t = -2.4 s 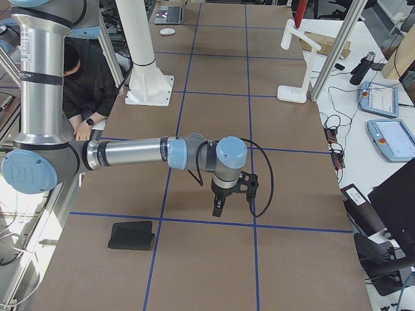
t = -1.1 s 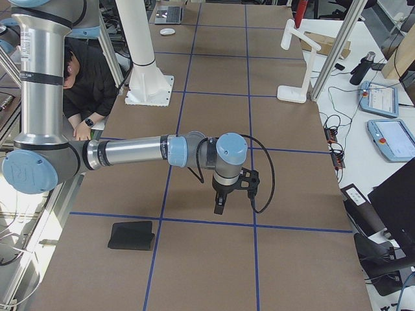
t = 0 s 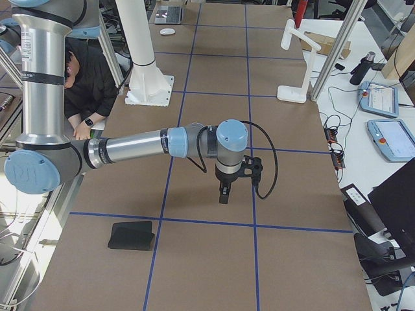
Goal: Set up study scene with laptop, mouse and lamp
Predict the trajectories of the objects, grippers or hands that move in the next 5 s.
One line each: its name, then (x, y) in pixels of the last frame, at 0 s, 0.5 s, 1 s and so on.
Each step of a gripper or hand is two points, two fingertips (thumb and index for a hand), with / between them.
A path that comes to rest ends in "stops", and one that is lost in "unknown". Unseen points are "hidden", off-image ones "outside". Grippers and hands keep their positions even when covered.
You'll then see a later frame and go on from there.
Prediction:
grey laptop: (171, 12) (171, 12) (171, 12) (171, 12) (171, 12) (171, 12) (172, 12) (172, 12) (180, 11) (188, 10) (197, 11)
hand on the left: (79, 134)/(76, 139) (81, 133)/(79, 138) (78, 133)/(77, 138) (73, 133)/(74, 139) (68, 134)/(70, 139) (74, 132)/(77, 136) (80, 130)/(85, 133) (87, 127)/(93, 129) stops
hand on the right: (75, 134)/(79, 140) (78, 135)/(82, 140) (78, 134)/(82, 140) (77, 134)/(81, 140) (77, 134)/(81, 139) (79, 130)/(81, 136) (81, 127)/(81, 133) (83, 124)/(82, 130) stops

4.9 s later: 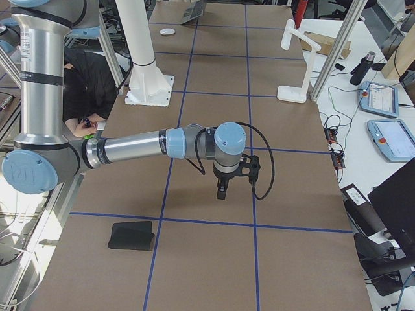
grey laptop: (195, 10) (206, 15) (217, 21) (225, 28) (226, 40) (227, 51) (228, 57) (231, 60) (234, 63) (237, 66) (239, 68)
robot's left gripper: outside outside outside outside (239, 2)/(240, 2) (239, 16)/(240, 16) (240, 25)/(241, 25) (246, 30)/(246, 30) (251, 35)/(252, 35) (257, 41)/(257, 41) (260, 44)/(260, 44)
robot's right gripper: (224, 172)/(221, 194) (224, 174)/(220, 196) (223, 178)/(219, 200) (223, 182)/(218, 204) (224, 183)/(219, 205) (223, 185)/(218, 207) (223, 187)/(218, 209) (226, 190)/(220, 212) (229, 188)/(223, 210) stops

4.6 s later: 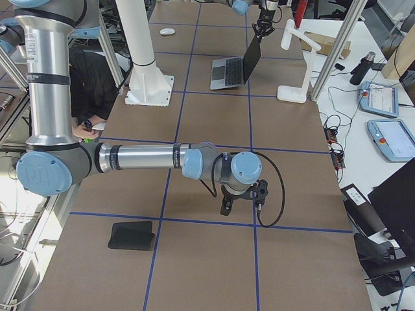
grey laptop: (237, 67) (240, 68) (243, 70) stops
robot's left gripper: (257, 42)/(258, 42) (260, 45)/(261, 45) (262, 47)/(263, 47) (259, 44)/(269, 45) (250, 29)/(264, 30) (238, 17)/(251, 21) (230, 12)/(239, 18) (227, 10)/(231, 18) stops
robot's right gripper: (229, 186)/(224, 208) (229, 186)/(224, 208) (230, 186)/(224, 208) (232, 183)/(227, 205) (233, 169)/(231, 191) (215, 175)/(214, 197) (180, 189)/(181, 211) (165, 199)/(170, 220) (159, 213)/(167, 233) (154, 220)/(161, 240) (147, 224)/(154, 244)

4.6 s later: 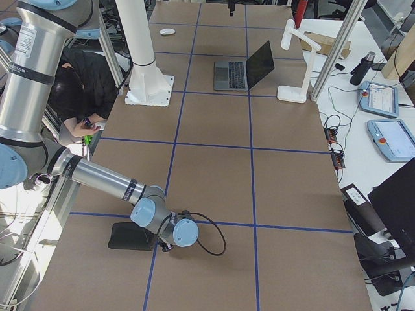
black mouse pad: (131, 235) (129, 235) (127, 235) (131, 226) (139, 211) (158, 190) (186, 163) (196, 139) (206, 117) (211, 117) (216, 117)
hand on the left: (89, 128)/(99, 129) (89, 129)/(99, 131) (89, 130)/(99, 132) (88, 130)/(97, 133) (87, 129)/(93, 134) stops
robot's left gripper: (228, 8)/(230, 16) (228, 8)/(231, 15) (229, 8)/(231, 15) (229, 8)/(231, 16) (229, 9)/(231, 16) (229, 9)/(232, 17) (230, 10)/(232, 18) (230, 11)/(233, 18) (230, 11)/(233, 19) (231, 12)/(234, 20) (233, 14)/(236, 22)
robot's right gripper: (152, 221)/(160, 241) (146, 224)/(153, 244) (139, 226)/(146, 246) (137, 228)/(141, 241) (146, 208)/(146, 208) (164, 174)/(164, 174) (195, 147)/(195, 147) (207, 116)/(207, 116) (210, 101)/(210, 101) (216, 101)/(216, 101) (224, 97)/(224, 97)

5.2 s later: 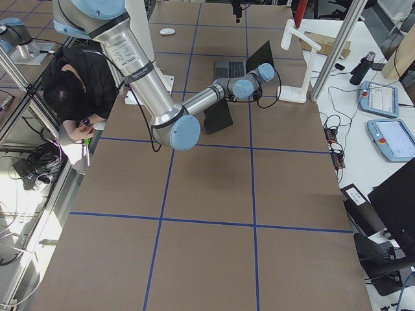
black mouse pad: (218, 117) (220, 115) (221, 113) (222, 112) (223, 110) (224, 109) (225, 110) (225, 111) (223, 112) (221, 113) (219, 114)
green-handled reacher tool: (88, 152) (87, 152) (86, 152) (83, 159) (80, 165) (77, 172) (73, 185) (71, 185) (71, 183) (74, 179) (76, 176)
hand on the left: (86, 131)/(93, 135) (85, 140)/(88, 146) (84, 148)/(84, 155) (83, 148)/(83, 155) (83, 148)/(81, 155) (83, 149)/(80, 156) (83, 150)/(80, 157) (82, 149)/(79, 156) (82, 149)/(79, 156) (84, 149)/(81, 157) (85, 149)/(82, 157)
robot's right gripper: (225, 96)/(225, 96) (229, 97)/(229, 97) (231, 96)/(231, 96) (233, 97)/(233, 97) (234, 97)/(234, 97) (235, 93)/(235, 93) (235, 97)/(235, 97) (235, 99)/(235, 99) (234, 101)/(234, 101) (238, 100)/(232, 106) (242, 91)/(234, 100)

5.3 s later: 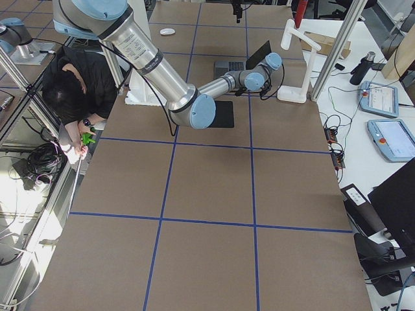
green-handled reacher tool: (77, 174) (79, 170) (80, 166) stops
robot's left gripper: (233, 14)/(237, 22) (233, 14)/(236, 22) (227, 14)/(229, 21) (215, 13)/(218, 18) (199, 15)/(202, 20) (187, 17)/(189, 24) (178, 23)/(179, 30) (175, 20)/(176, 26) (174, 20)/(174, 26) (170, 23)/(171, 30) (168, 24)/(169, 31)
robot's right gripper: (244, 86)/(236, 95) (251, 83)/(243, 93) (266, 92)/(258, 104) (274, 112)/(268, 127) (265, 138)/(263, 155) (248, 152)/(248, 170) (242, 155)/(242, 173) (240, 154)/(240, 171) stops

